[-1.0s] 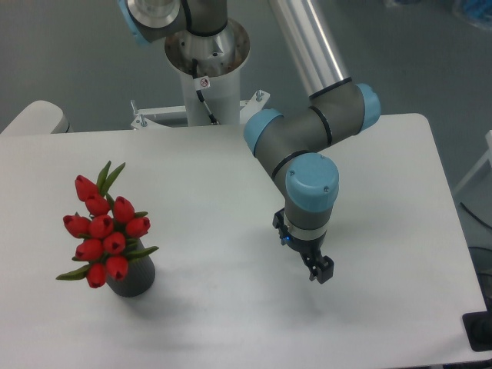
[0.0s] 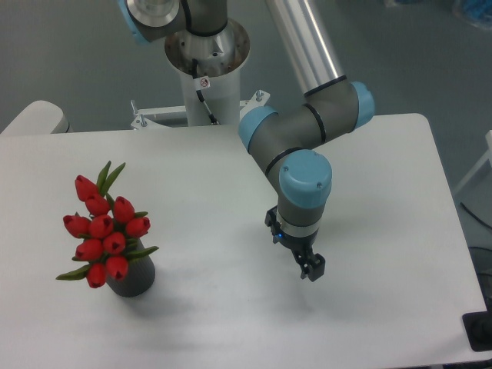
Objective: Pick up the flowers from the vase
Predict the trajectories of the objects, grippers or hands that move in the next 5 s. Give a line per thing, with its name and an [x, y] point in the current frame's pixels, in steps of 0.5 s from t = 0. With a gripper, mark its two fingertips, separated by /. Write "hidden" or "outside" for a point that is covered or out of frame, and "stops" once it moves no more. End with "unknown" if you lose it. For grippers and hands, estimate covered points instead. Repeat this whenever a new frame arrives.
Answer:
red tulip bouquet: [108, 232] [108, 232] [108, 232] [108, 232] [108, 232] [98, 235] [92, 235] [88, 232] [84, 230] [82, 217] [86, 209]
dark grey cylindrical vase: [120, 259] [120, 259] [120, 259] [120, 259] [120, 259] [118, 261] [116, 263] [114, 264] stops
gripper: [306, 271]/[280, 239] [262, 268]/[238, 235] [208, 253]/[182, 217] [183, 251]/[154, 213] [149, 249]/[124, 207] [109, 251]/[89, 206] [100, 256]/[82, 210] [88, 248]/[76, 218] [91, 241]/[84, 223] [90, 227]/[82, 208] [92, 220]/[82, 198]

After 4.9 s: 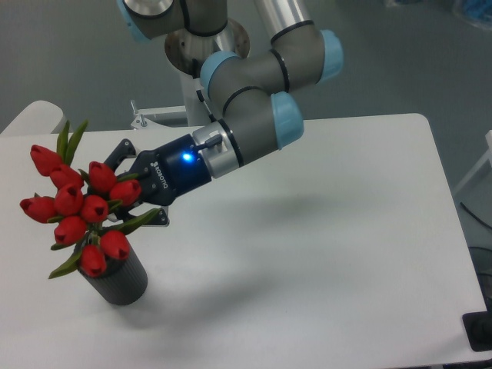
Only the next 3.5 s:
red tulip bouquet: [85, 210] [92, 207] [117, 213] [188, 266] [252, 291] [268, 283] [284, 275] [288, 266]
gripper: [90, 221]/[81, 200] [95, 218]/[84, 195] [118, 228]/[105, 205] [195, 274]/[178, 256] [260, 291]/[241, 278] [285, 283]/[272, 275] [297, 260]/[284, 253] [299, 258]/[287, 249]

